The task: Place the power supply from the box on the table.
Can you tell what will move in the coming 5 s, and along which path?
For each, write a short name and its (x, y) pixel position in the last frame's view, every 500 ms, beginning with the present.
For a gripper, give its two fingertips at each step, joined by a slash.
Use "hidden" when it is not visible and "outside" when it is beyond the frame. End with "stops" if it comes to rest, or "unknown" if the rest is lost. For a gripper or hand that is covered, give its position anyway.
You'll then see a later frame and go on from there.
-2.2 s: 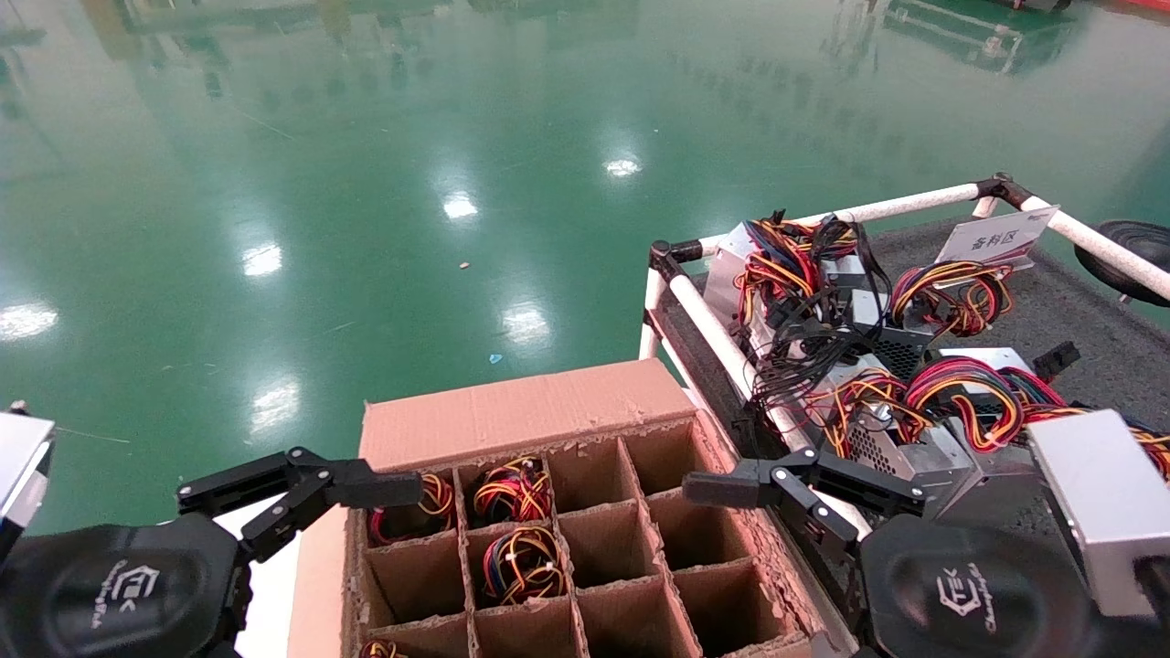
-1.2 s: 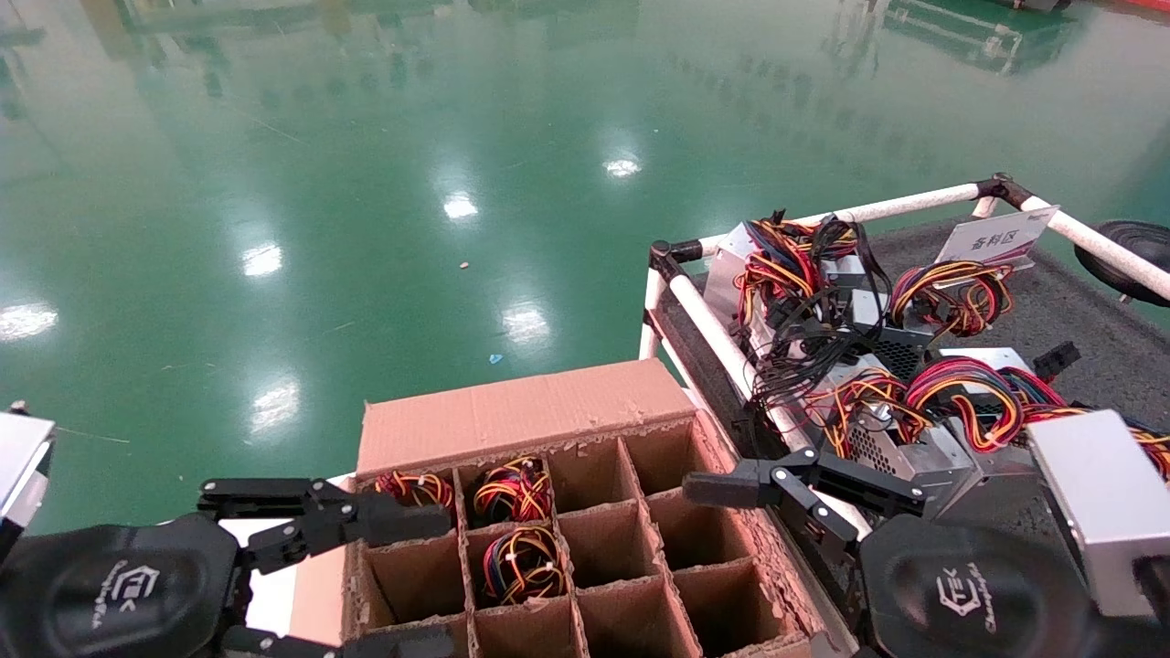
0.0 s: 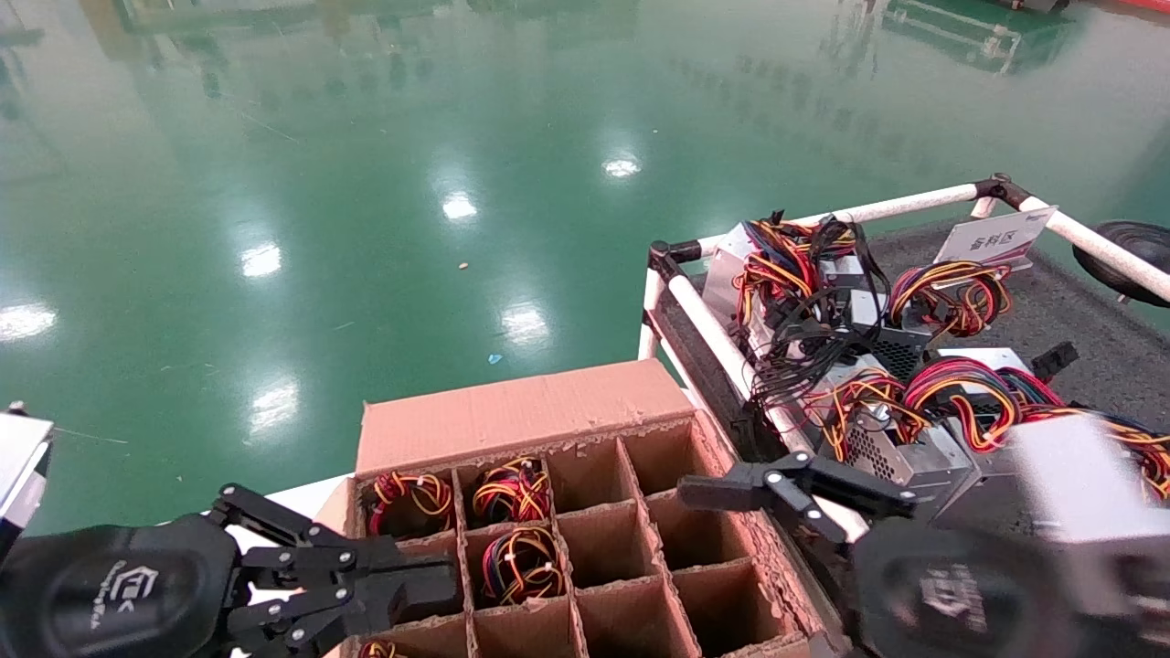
grey power supply with coloured cables: (512, 504) (512, 504) (512, 504) (512, 504) (512, 504) (512, 504) (511, 503) (500, 462) (551, 219) (840, 69) (924, 86)
robot's left gripper: (335, 600)/(336, 589) (332, 618)/(335, 573) outside/(326, 541) outside/(312, 522) outside/(308, 517) stops
robot's right gripper: (656, 634)/(676, 499) (592, 595)/(626, 503) (509, 543)/(555, 469) (491, 517)/(541, 456) (485, 512)/(528, 463) (491, 498)/(513, 475) (488, 482)/(495, 476) (484, 361)/(489, 358) (606, 27)/(611, 29) outside outside

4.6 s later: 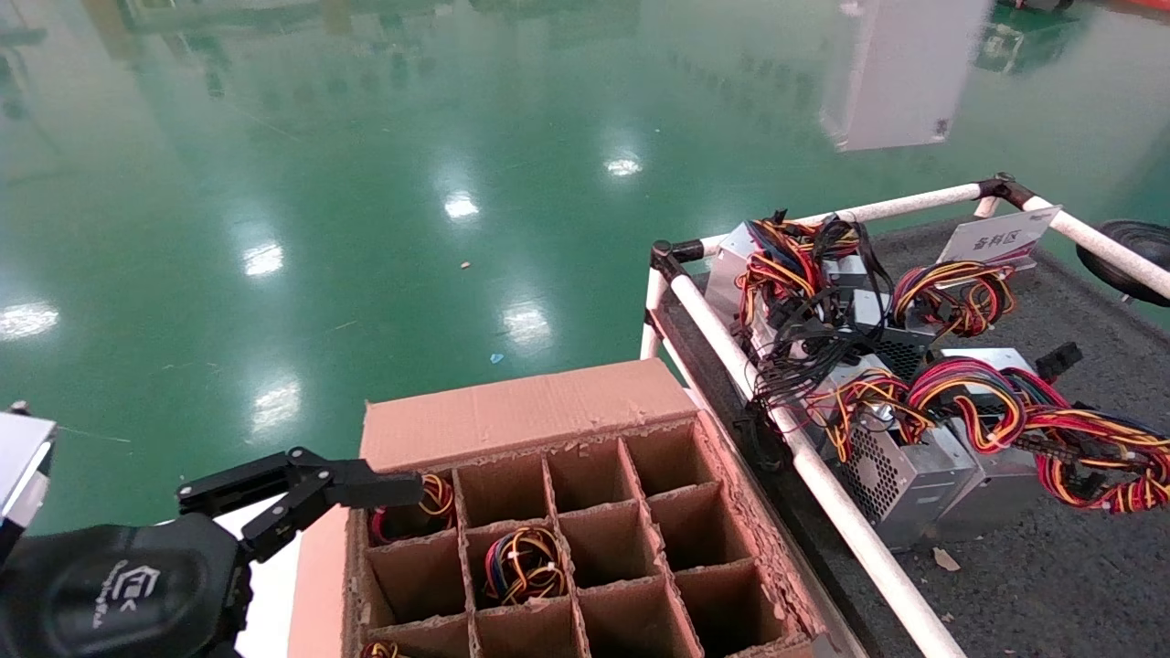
grey power supply with coloured cables: (909, 46) (928, 96) (954, 153) (938, 211) (924, 235) (917, 247) (920, 249) stops
robot's right gripper: outside outside (1051, 7)/(1054, 10) (1002, 101)/(1006, 104) (972, 142)/(975, 145) (949, 196)/(952, 199) (958, 196)/(964, 200) (978, 180)/(1003, 192) (963, 202)/(1016, 216) (966, 156)/(1030, 173) (938, 145)/(1001, 158)

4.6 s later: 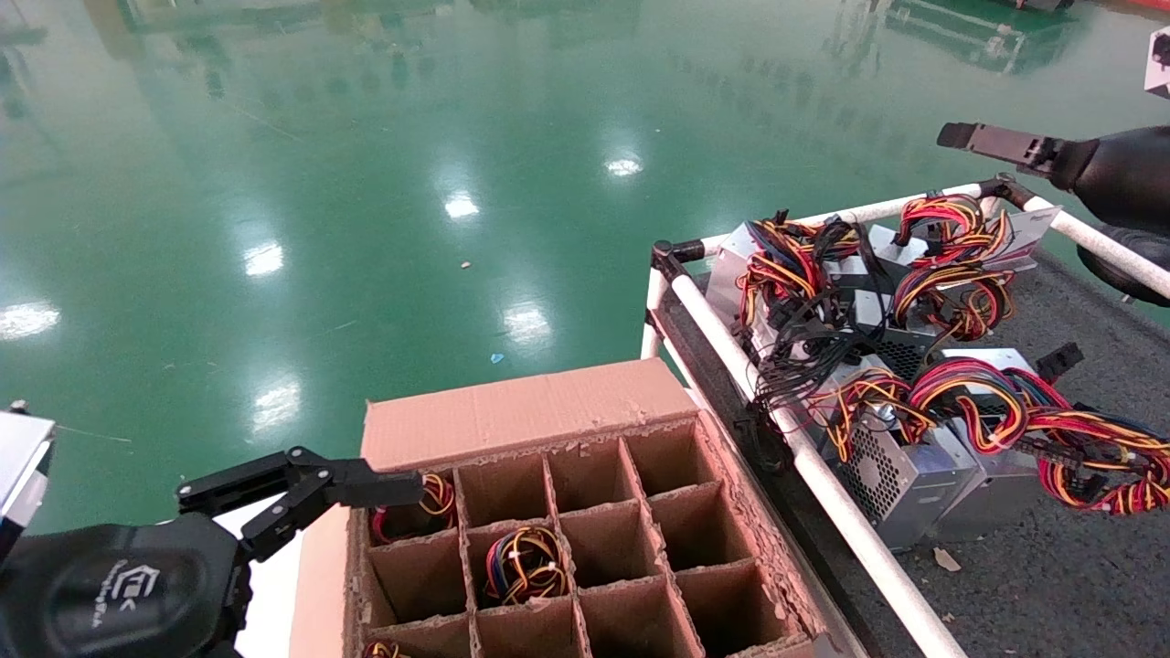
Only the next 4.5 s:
robot's right gripper: (964, 147)/(1028, 165) (927, 149)/(988, 159) (855, 192)/(911, 181) (769, 295)/(813, 251) (689, 527)/(712, 411) outside/(676, 524) outside/(684, 496) (674, 646)/(686, 488) stops

